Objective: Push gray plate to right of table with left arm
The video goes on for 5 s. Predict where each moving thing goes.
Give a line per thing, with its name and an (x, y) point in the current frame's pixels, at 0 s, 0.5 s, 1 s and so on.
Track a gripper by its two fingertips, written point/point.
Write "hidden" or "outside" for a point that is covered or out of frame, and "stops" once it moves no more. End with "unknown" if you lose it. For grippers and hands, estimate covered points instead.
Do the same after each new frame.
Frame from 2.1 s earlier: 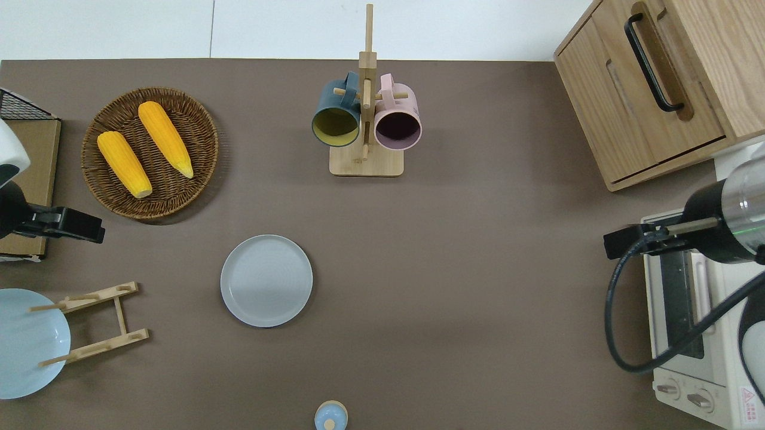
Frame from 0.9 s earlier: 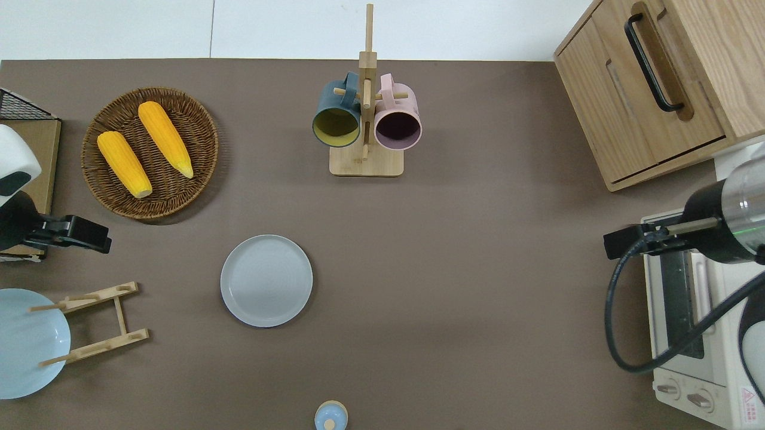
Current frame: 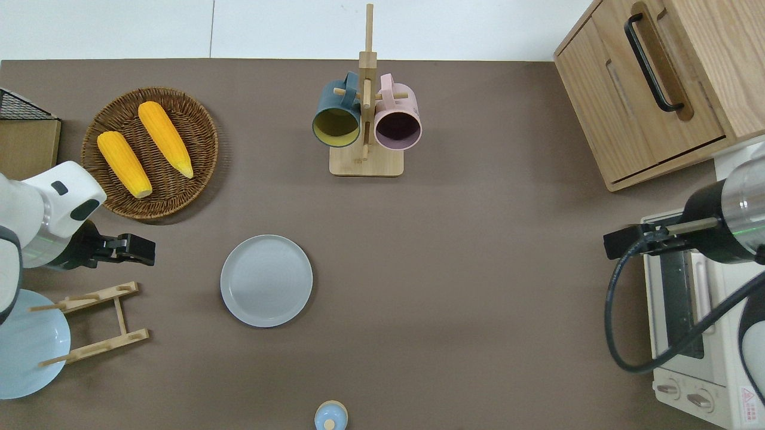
gray plate: (267, 281) (267, 281) (267, 281) (267, 281) (267, 281) (267, 281) (268, 281) (271, 282) (284, 281) (309, 285) (336, 288)
robot's left gripper: (151, 262)/(98, 265) (179, 279)/(128, 285) (205, 288)/(158, 295) (219, 292)/(175, 300) (235, 293)/(192, 301) (242, 292)/(202, 300) (234, 295)/(219, 298) (231, 295)/(229, 296) (244, 295)/(243, 296) (272, 302)/(271, 302) (301, 309)/(299, 310)

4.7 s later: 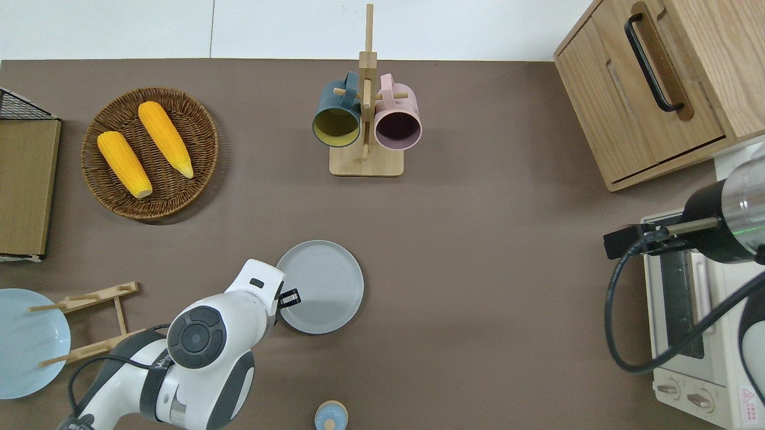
gray plate: (318, 287) (345, 289) (371, 290) (393, 290) (420, 290) (444, 290) (471, 296) (489, 303) (500, 305) (504, 304) (506, 303)
robot's left gripper: (281, 304)/(279, 305) (311, 311)/(310, 312) (334, 312)/(332, 312) (360, 315)/(359, 315) (384, 315)/(383, 316) (409, 317)/(408, 318) (438, 325)/(437, 325) (456, 332)/(455, 332) (467, 333)/(465, 334) (473, 330)/(461, 338) (481, 318)/(448, 343)

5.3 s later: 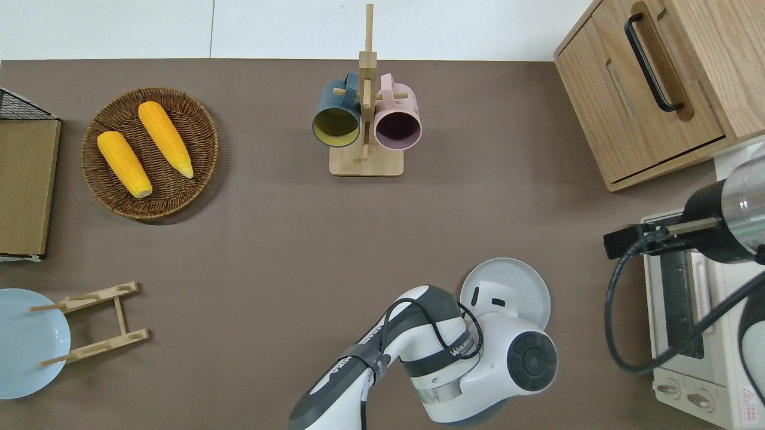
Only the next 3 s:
robot's left gripper: (472, 315)/(437, 338) (444, 289)/(403, 312) (365, 259)/(314, 282) (245, 231)/(182, 248) (142, 227)/(76, 238) (109, 229)/(42, 232) (146, 210)/(87, 205)

